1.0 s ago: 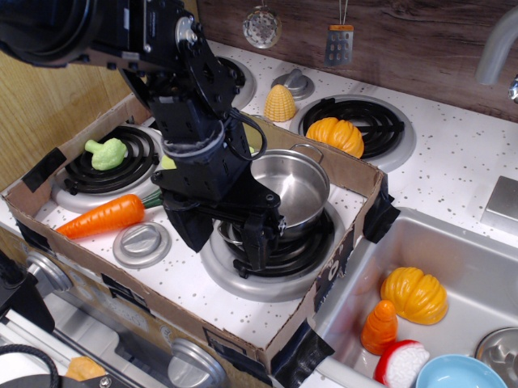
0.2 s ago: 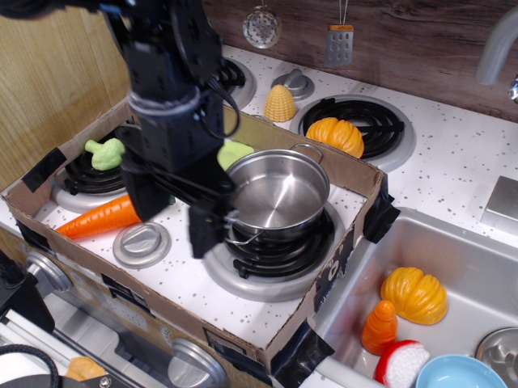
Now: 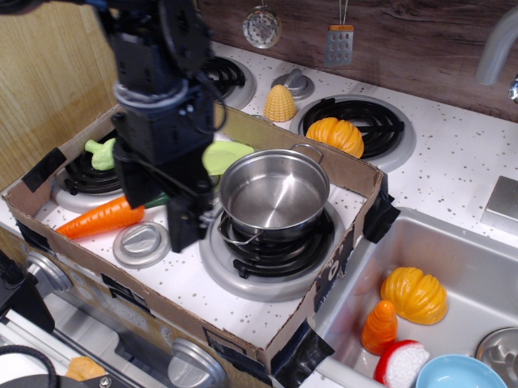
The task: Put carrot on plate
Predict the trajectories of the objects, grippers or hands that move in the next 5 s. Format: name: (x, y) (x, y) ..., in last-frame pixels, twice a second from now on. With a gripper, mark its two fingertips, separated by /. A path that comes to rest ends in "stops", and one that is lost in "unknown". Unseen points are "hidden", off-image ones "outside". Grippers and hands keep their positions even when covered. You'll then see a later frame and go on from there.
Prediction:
orange toy carrot with green stem: (116, 214) (116, 214) (116, 214) (116, 214) (118, 214) (120, 218) (108, 173) (129, 149) (165, 136) (191, 128) (208, 143)
black robot gripper: (134, 208)/(178, 251) (130, 202)/(151, 250) (121, 179)/(121, 230) (107, 177)/(106, 224) (103, 204)/(107, 248) (105, 216)/(110, 248) (103, 171)/(105, 198) (127, 152)/(125, 179) (164, 137)/(161, 162) (190, 129)/(187, 152) (203, 137)/(201, 160)

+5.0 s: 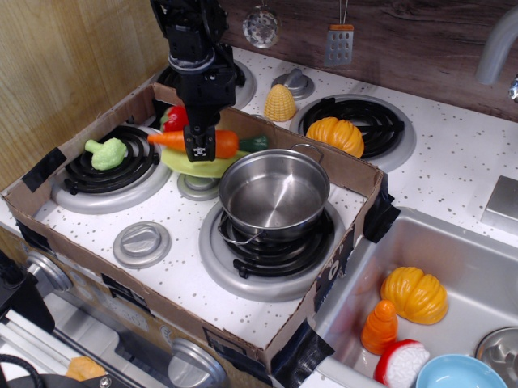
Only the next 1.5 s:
black robot gripper: (203, 137)/(201, 160) (216, 115)/(215, 143) (215, 89)/(223, 81) (213, 88)/(223, 70)

